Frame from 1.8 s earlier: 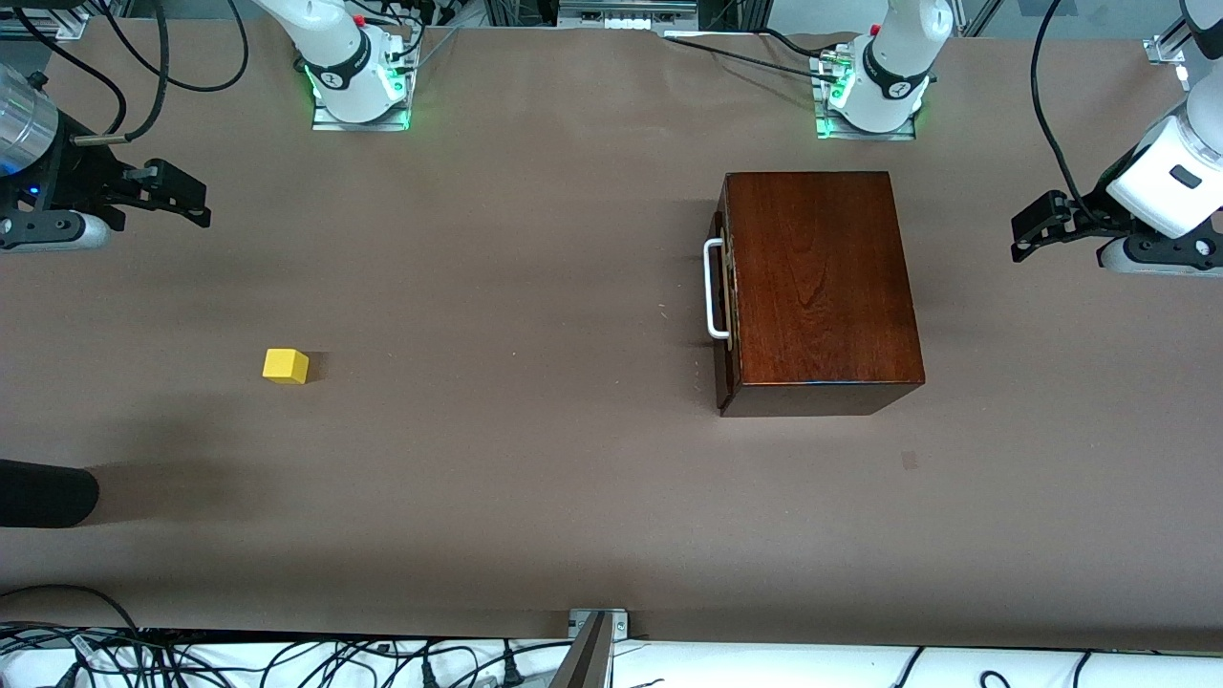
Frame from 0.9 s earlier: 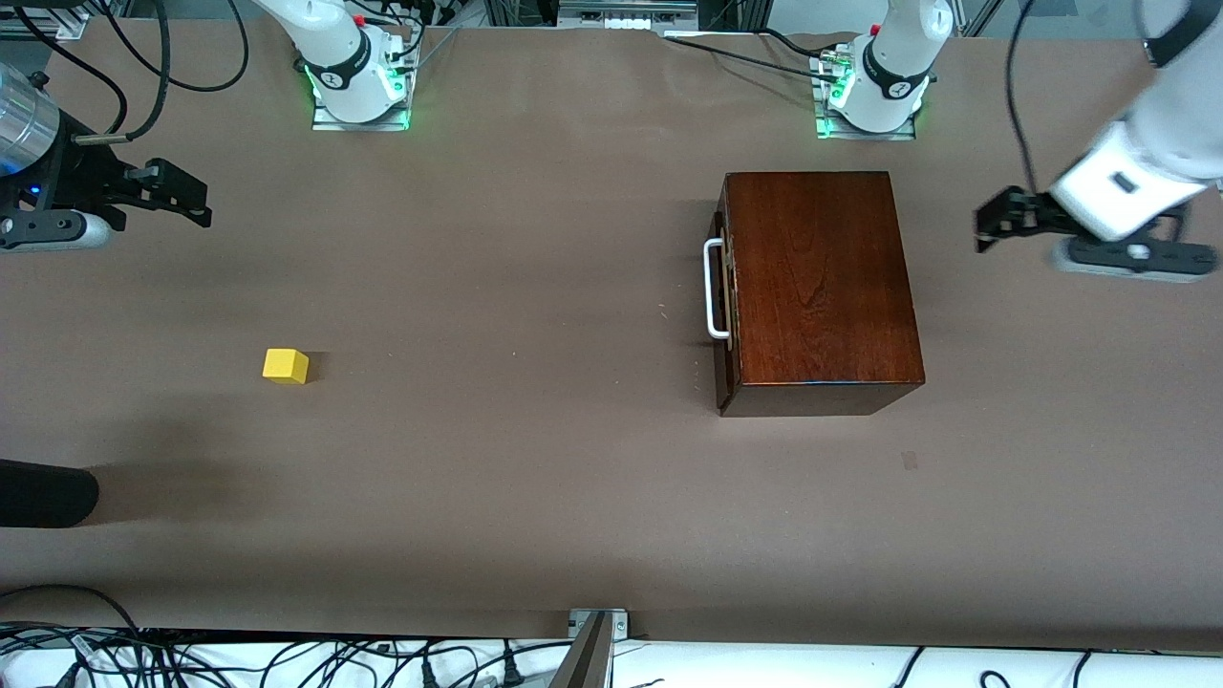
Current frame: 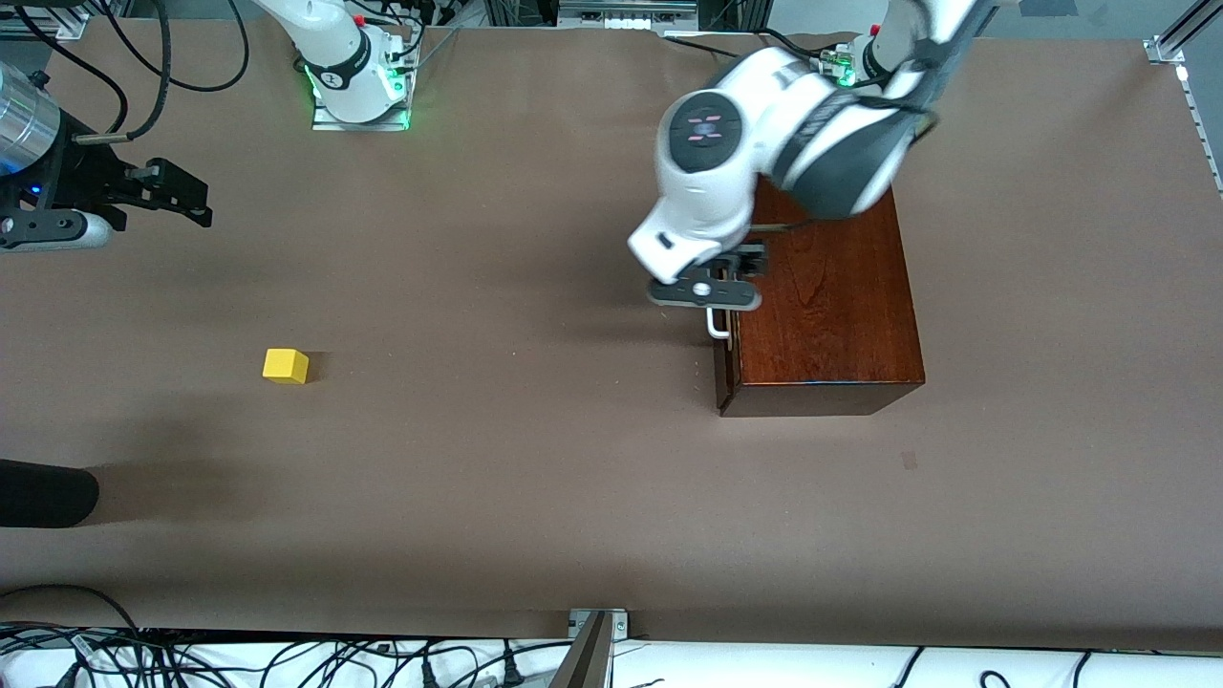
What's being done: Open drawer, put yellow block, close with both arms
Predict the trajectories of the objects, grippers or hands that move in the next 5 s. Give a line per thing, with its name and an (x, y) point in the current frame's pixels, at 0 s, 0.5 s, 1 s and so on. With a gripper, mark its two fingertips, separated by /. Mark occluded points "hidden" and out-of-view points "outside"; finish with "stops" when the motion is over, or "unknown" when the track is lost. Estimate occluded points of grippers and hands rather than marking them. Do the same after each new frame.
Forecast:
wooden drawer with white handle: (801, 289) (801, 289) (801, 289) (800, 289) (795, 289) (777, 289) (759, 289) (745, 289) stops
robot's left gripper: (676, 270)/(739, 274) (665, 287)/(721, 286) (662, 279)/(716, 276) (662, 284)/(713, 279) (658, 290)/(708, 283) (636, 292)/(687, 284) (615, 291)/(666, 284) (605, 290)/(655, 284) (596, 282)/(647, 275) (648, 260)/(711, 251) (813, 277)/(890, 270)
robot's right gripper: (127, 223)/(205, 220) (126, 224)/(205, 220) (124, 229)/(203, 226) (133, 241)/(209, 239) (129, 242)/(207, 240) (145, 277)/(219, 274) (182, 324)/(248, 322) (214, 353)/(274, 352) (225, 368)/(279, 367) (240, 371)/(292, 370) (252, 364)/(302, 364)

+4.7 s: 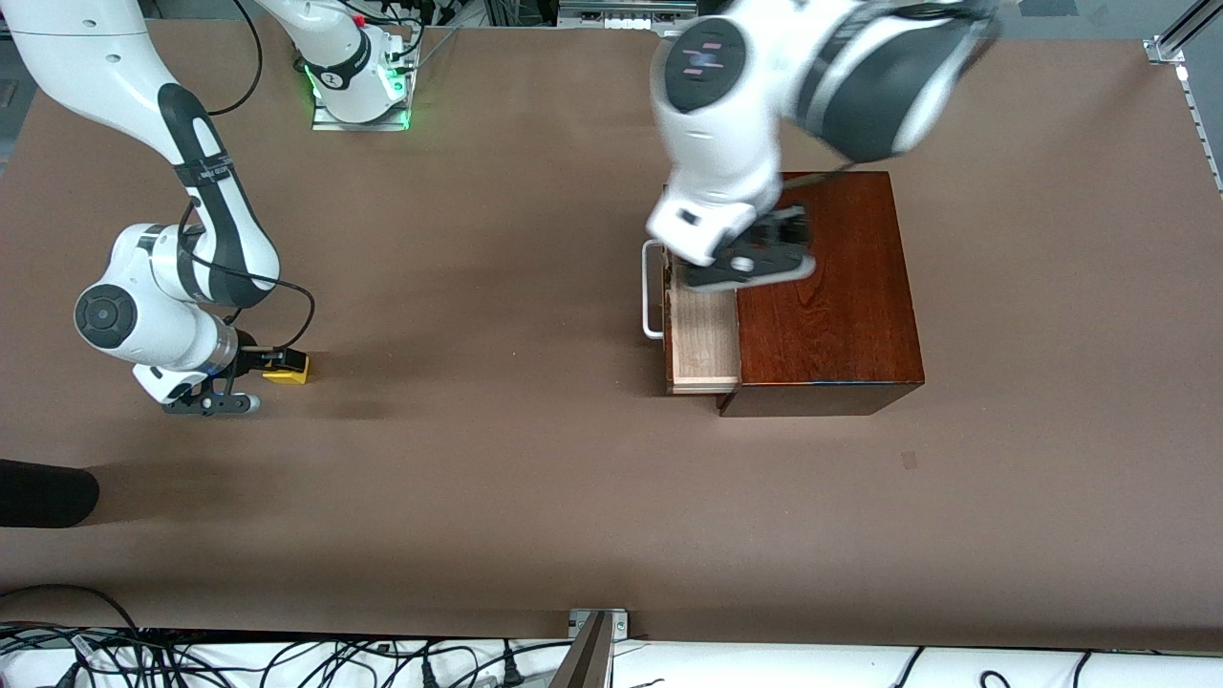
yellow block: (285, 365) (283, 367) (281, 368) (303, 363) (462, 323) (661, 231) (710, 216) (708, 225) (694, 238) (693, 248) (693, 256)
robot's left gripper: (710, 263)/(780, 251) (855, 267)/(934, 262) (936, 254)/(1019, 262) (972, 258)/(1046, 268) (1005, 246)/(1082, 252) stops
robot's right gripper: (246, 367)/(297, 367) (254, 363)/(303, 363) (266, 365)/(294, 365) (284, 364)/(316, 358) (440, 326)/(472, 306) (644, 241)/(661, 213) (706, 231)/(714, 203) (706, 237)/(709, 210) (690, 250)/(692, 223) (689, 262)/(692, 236) (688, 269)/(691, 242)

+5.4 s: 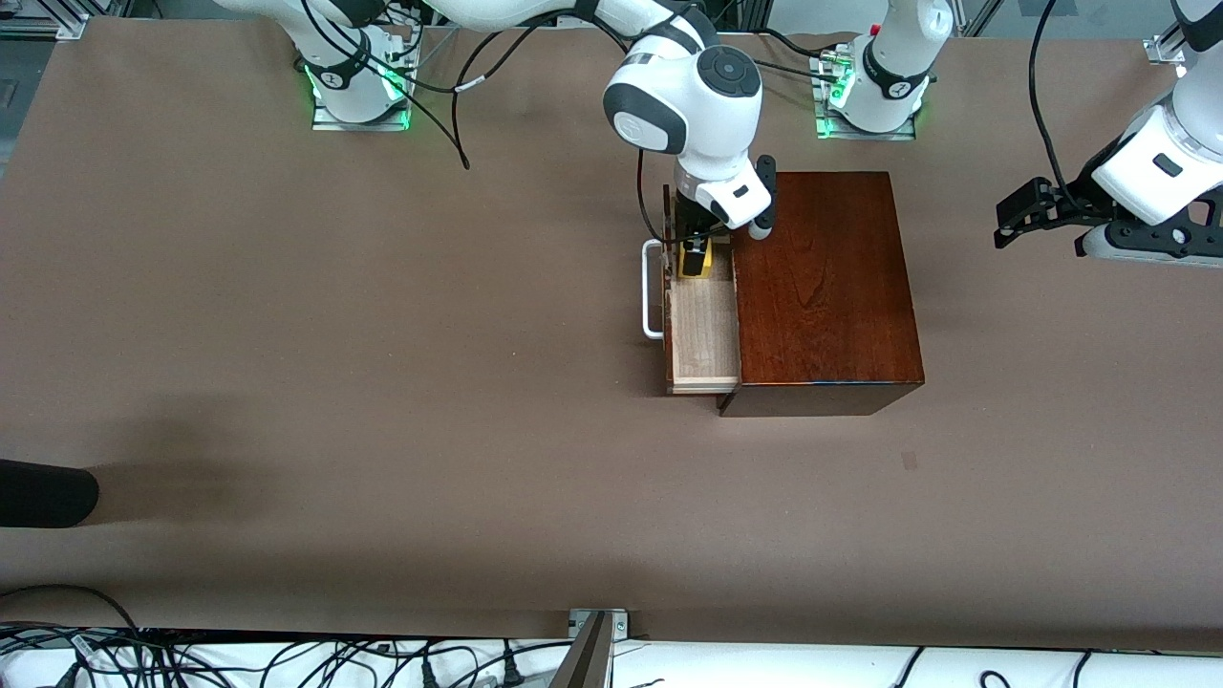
wooden drawer with white handle: (740, 289) (740, 289) (740, 289) (740, 289) (740, 289) (740, 289) (741, 289) (758, 289) (789, 289) (801, 289) (801, 289)
robot's left gripper: (1000, 240)/(1075, 246) (1000, 240)/(1075, 246) (998, 239)/(1073, 245) (859, 200)/(925, 226) (676, 179)/(729, 218) (610, 214)/(633, 269) (627, 253)/(622, 306) (664, 257)/(655, 309) (703, 256)/(696, 308) (708, 255)/(704, 308) (699, 246)/(707, 302)
robot's right gripper: (690, 273)/(694, 233) (670, 261)/(686, 208) (438, 332)/(497, 274) (230, 283)/(303, 246) (160, 255)/(233, 233) (149, 261)/(226, 244) (157, 265)/(234, 250) stops

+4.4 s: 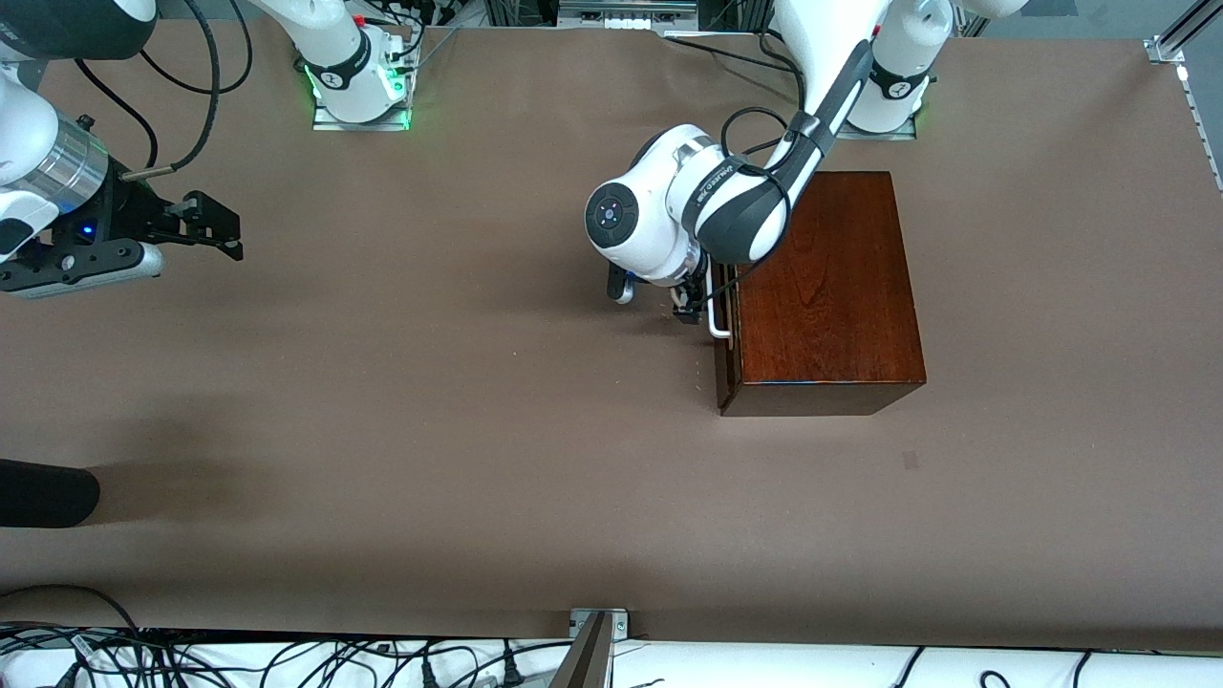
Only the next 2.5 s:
robot's left gripper: (709, 255)/(704, 308) (698, 249)/(703, 303) (811, 259)/(847, 320) (966, 262)/(1030, 318) (1035, 286)/(1119, 294) (1047, 264)/(1123, 256)

